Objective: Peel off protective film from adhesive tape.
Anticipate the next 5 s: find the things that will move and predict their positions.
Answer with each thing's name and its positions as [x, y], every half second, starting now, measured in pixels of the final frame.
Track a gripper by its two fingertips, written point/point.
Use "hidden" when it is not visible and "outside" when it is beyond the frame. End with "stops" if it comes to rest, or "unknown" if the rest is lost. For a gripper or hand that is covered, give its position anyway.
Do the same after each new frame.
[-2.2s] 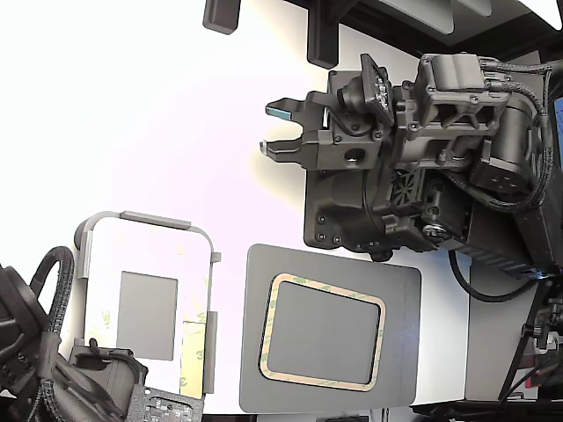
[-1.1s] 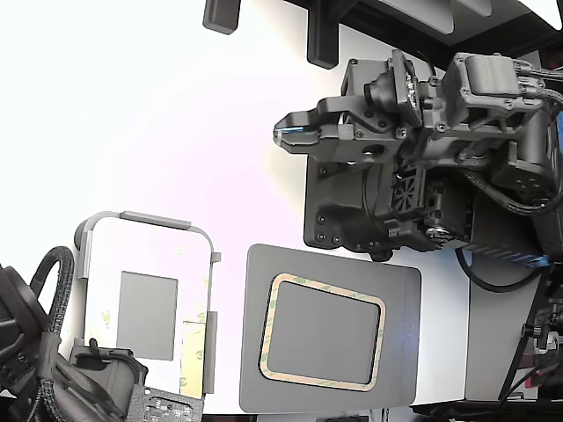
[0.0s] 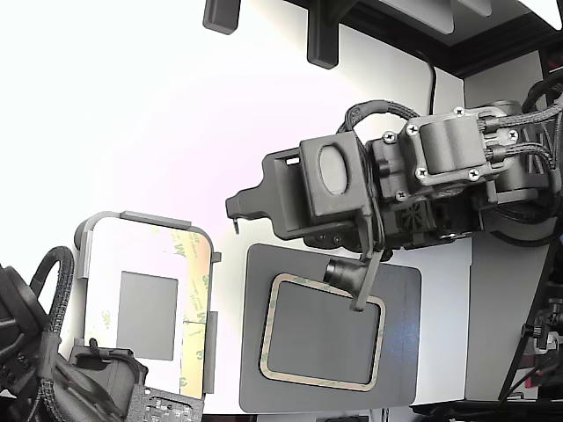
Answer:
right gripper: [228, 206]/[231, 214] [204, 264]/[209, 270] [185, 301]/[190, 306] [166, 338]/[171, 343] [166, 350]/[171, 353] [163, 353]/[167, 356] [160, 359]/[164, 363] [158, 363]/[163, 367] stops

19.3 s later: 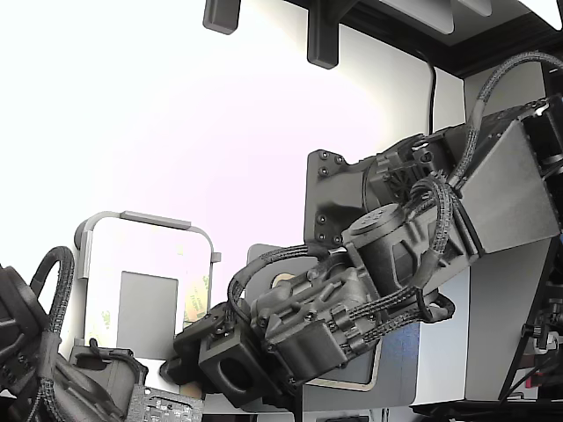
right gripper: [161, 370]/[165, 374] [162, 373]/[166, 376] [163, 375]/[167, 378] [163, 378]/[168, 381] [164, 380]/[168, 384] [164, 383]/[169, 386] [165, 386]/[170, 389] [166, 388]/[170, 391] [166, 390]/[170, 393] stops

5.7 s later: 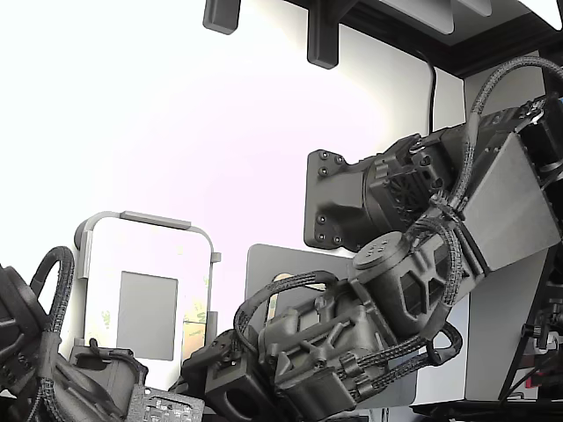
right gripper: [167, 391]/[172, 395] [167, 389]/[171, 393] [167, 387]/[171, 391] [168, 386]/[172, 390] [168, 384]/[172, 388] [170, 382]/[174, 386] [171, 380]/[176, 384] [172, 379]/[176, 382] [170, 377]/[174, 381] [168, 374]/[172, 377] [166, 371]/[171, 375]

